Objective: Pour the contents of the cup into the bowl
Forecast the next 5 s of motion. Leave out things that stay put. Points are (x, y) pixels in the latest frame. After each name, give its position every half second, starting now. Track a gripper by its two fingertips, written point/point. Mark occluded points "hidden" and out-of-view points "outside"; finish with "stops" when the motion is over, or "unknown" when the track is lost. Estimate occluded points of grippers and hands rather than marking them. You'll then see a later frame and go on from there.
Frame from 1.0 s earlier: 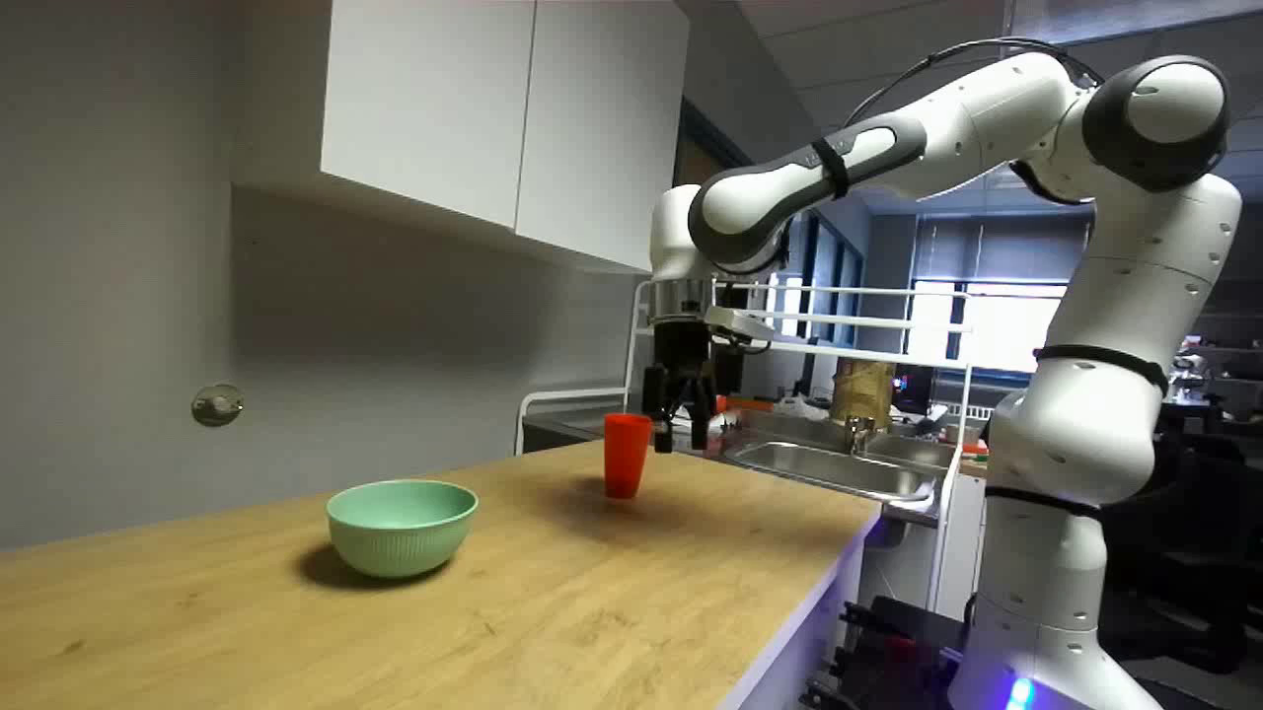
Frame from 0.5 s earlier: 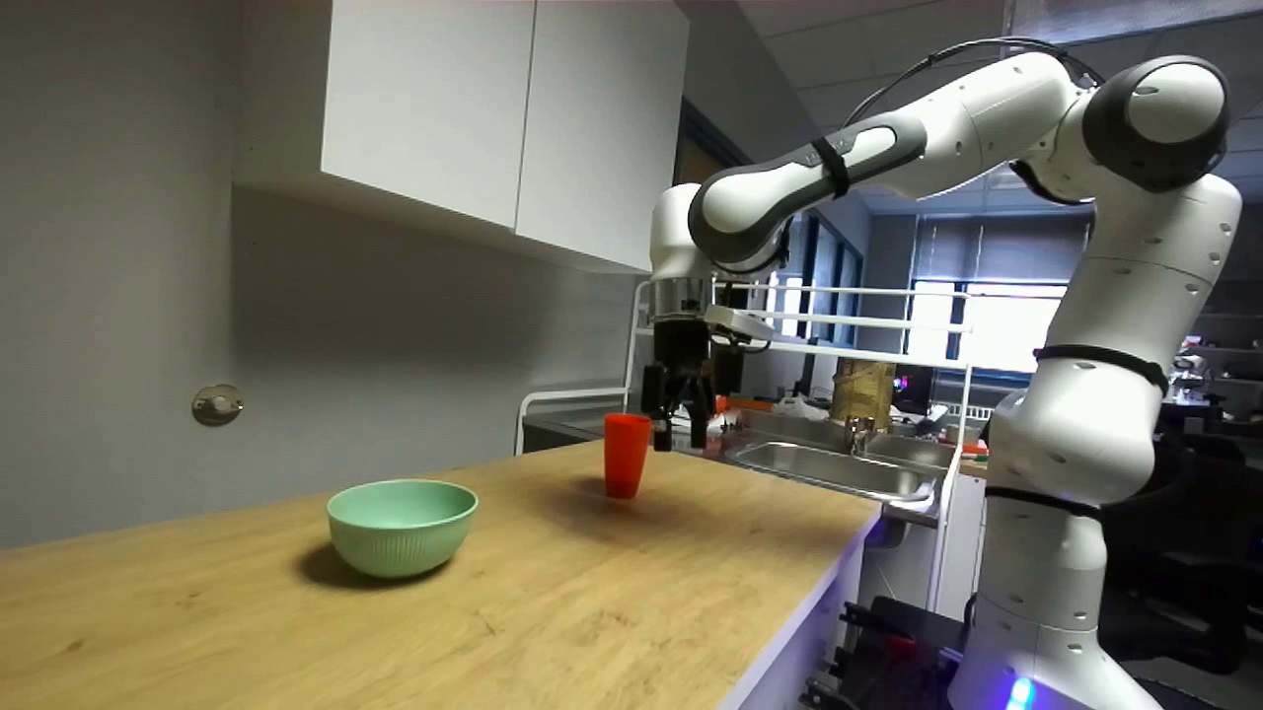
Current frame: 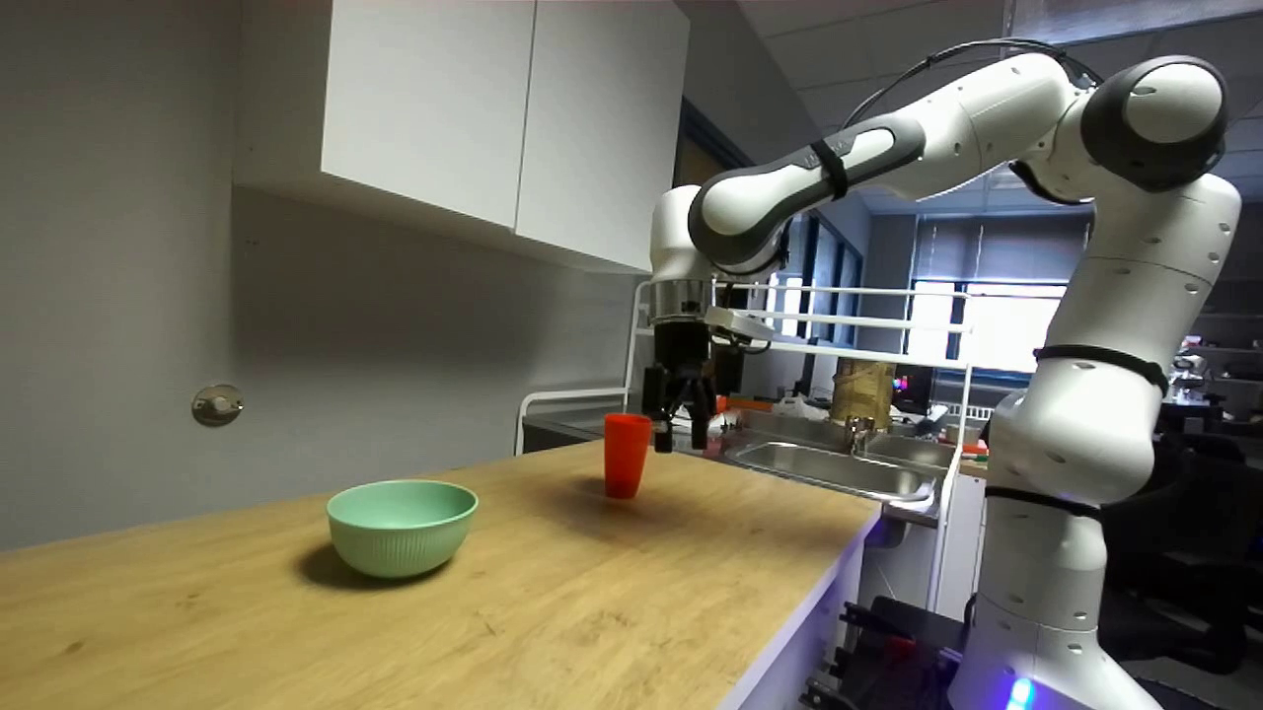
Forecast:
red plastic cup: (626, 454) (626, 454) (626, 454) (626, 454) (626, 454) (626, 454) (618, 453) (595, 452) (566, 445) (534, 446) (500, 447)
gripper: (695, 446)/(663, 451) (694, 426)/(660, 426) (697, 400)/(661, 397) (689, 407)/(652, 405) (674, 423)/(637, 422) (656, 434)/(636, 434) (636, 428)/(634, 428) (615, 423)/(613, 423) (584, 411)/(582, 412) (550, 407)/(548, 408) (510, 411)/(509, 413)

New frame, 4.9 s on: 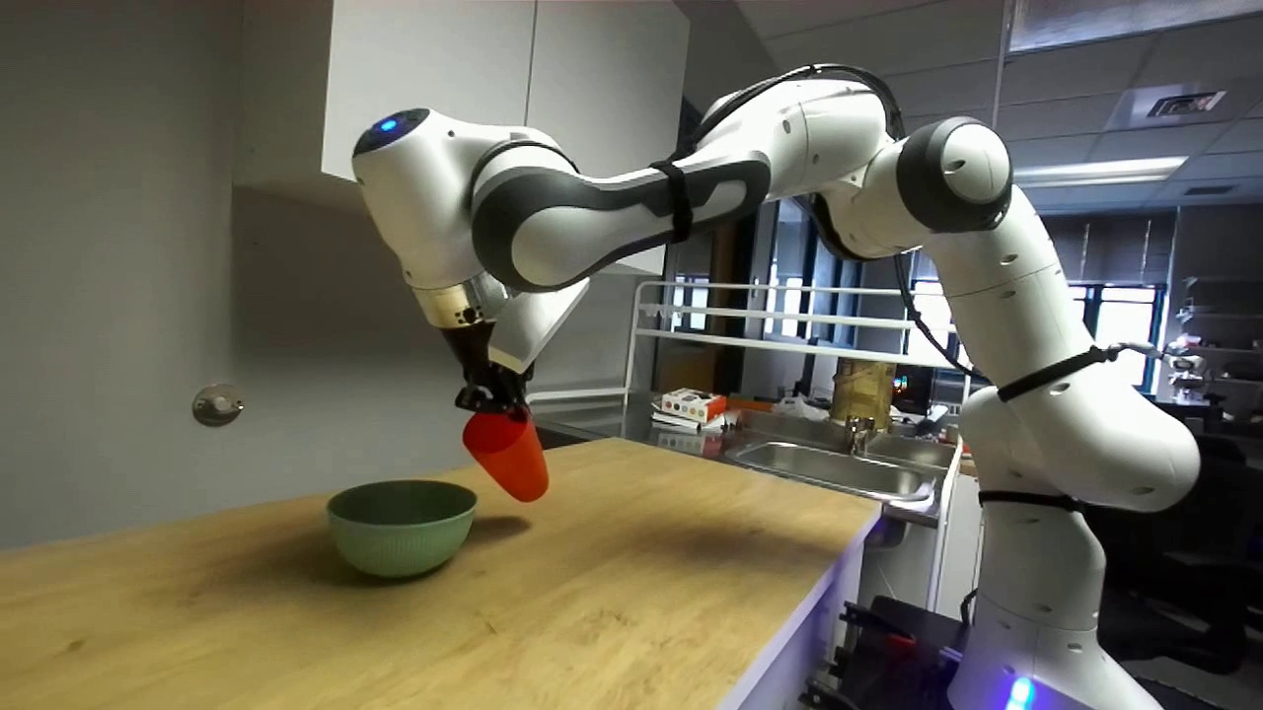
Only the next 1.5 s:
red plastic cup: (507, 454) (481, 429) hidden hidden
gripper: (520, 412)/(519, 414) (489, 393)/(488, 395) (471, 371)/(470, 374) (456, 352)/(455, 354)

